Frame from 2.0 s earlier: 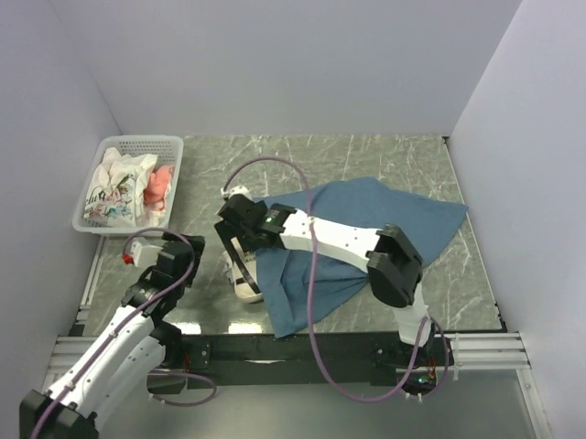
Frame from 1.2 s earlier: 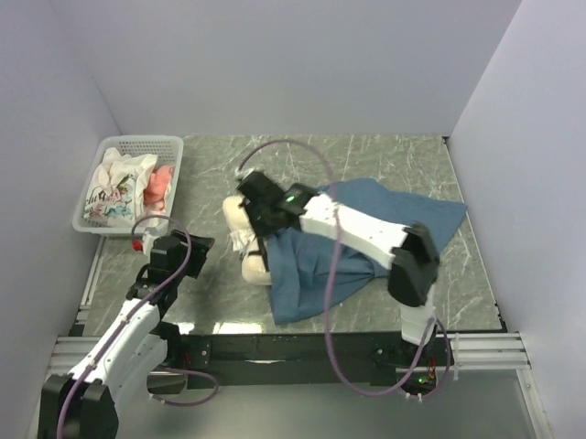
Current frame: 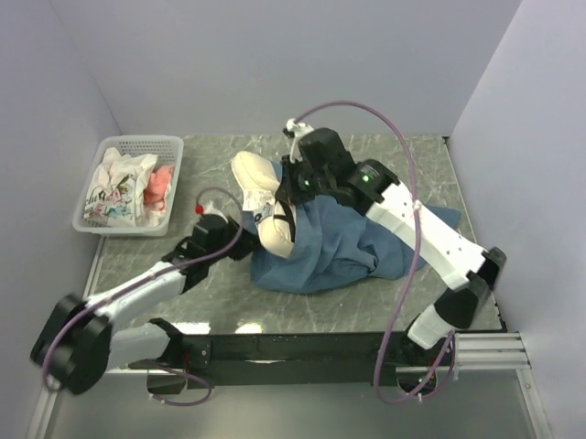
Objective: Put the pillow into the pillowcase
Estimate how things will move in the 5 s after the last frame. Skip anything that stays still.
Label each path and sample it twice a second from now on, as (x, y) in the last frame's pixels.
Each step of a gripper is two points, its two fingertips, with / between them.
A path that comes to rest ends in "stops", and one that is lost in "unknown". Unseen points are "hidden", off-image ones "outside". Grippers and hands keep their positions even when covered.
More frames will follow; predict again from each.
cream pillow: (283, 206) (266, 240) (264, 238) (263, 237) (263, 231) (264, 186) (272, 123) (297, 119) (317, 112) hidden hidden
blue pillowcase: (339, 233) (322, 240) (319, 239) (318, 239) (315, 237) (289, 207) (258, 152) (287, 147) (321, 134) (370, 132) (358, 120)
robot's left gripper: (263, 239)/(263, 239) (244, 229)/(244, 229) (243, 228)/(243, 228) (243, 228)/(243, 228) (242, 229)/(242, 229) (240, 167)/(240, 167) (217, 55)/(217, 55) (201, 37)/(201, 37) (180, 15)/(180, 15) (257, 33)/(257, 33) (162, 41)/(162, 41)
robot's right gripper: (278, 197)/(278, 197) (254, 245)/(271, 238) (262, 230)/(283, 225) (269, 229)/(292, 224) (279, 225)/(291, 222) (296, 160)/(296, 160) (329, 98)/(329, 98) (326, 89)/(326, 89) (347, 65)/(347, 65) outside (372, 36)/(372, 36)

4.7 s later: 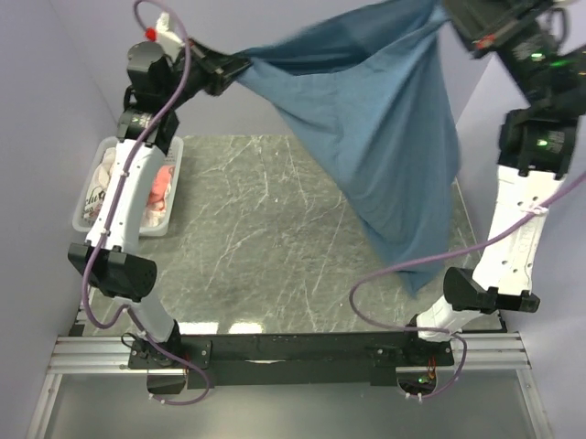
blue pillowcase: (383, 130) (340, 113) (332, 127) (321, 177) (312, 222) (317, 223) (319, 221) (328, 221) (336, 221) stops
robot's left gripper: (246, 58)/(246, 58) (148, 7)/(148, 7) (278, 54)/(278, 54) (227, 125)/(227, 124) (193, 173)/(203, 160) (213, 224)/(234, 206) (254, 237)/(280, 228) (316, 242)/(316, 242) (352, 251)/(359, 248) (320, 259)/(343, 252) (233, 279)/(251, 266)
robot's right gripper: outside (396, 32)/(396, 32) outside (330, 99)/(330, 99) (239, 165)/(244, 167) (287, 202)/(307, 204) (328, 253)/(349, 262) (356, 213)/(372, 229) (352, 219)/(375, 230) (336, 249)/(356, 255) (307, 284)/(328, 280)

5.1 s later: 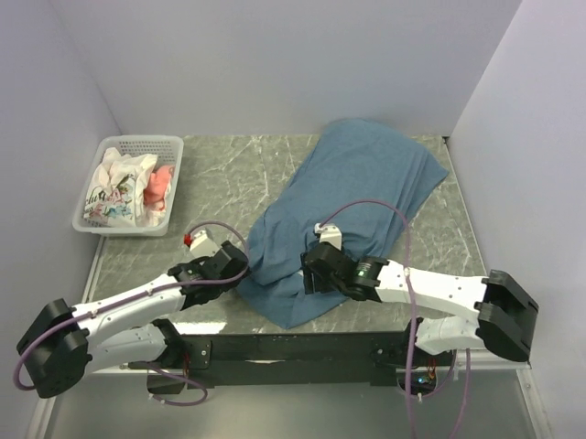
blue pillowcase: (341, 218) (341, 218) (340, 219) (339, 219) (339, 220) (336, 221) (330, 216) (321, 223) (315, 229) (312, 233) (311, 234)
robot's left gripper: (228, 278)/(246, 265) (232, 271)/(249, 262) (236, 268)/(254, 259) (233, 270)/(251, 263) (238, 270)/(252, 267) (223, 246)/(223, 246) (195, 224)/(195, 224) (194, 227)/(194, 227) (171, 225)/(181, 215) (188, 200)/(211, 184) (240, 260)/(267, 255)
robot's right gripper: (305, 282)/(327, 277) (305, 282)/(324, 277) (318, 289)/(318, 289) (328, 302)/(328, 302) (330, 311)/(330, 311) (333, 317)/(333, 317) (325, 321)/(325, 321) (290, 355)/(290, 355) (280, 367)/(298, 350) (323, 253)/(352, 255) (338, 259)/(365, 263)

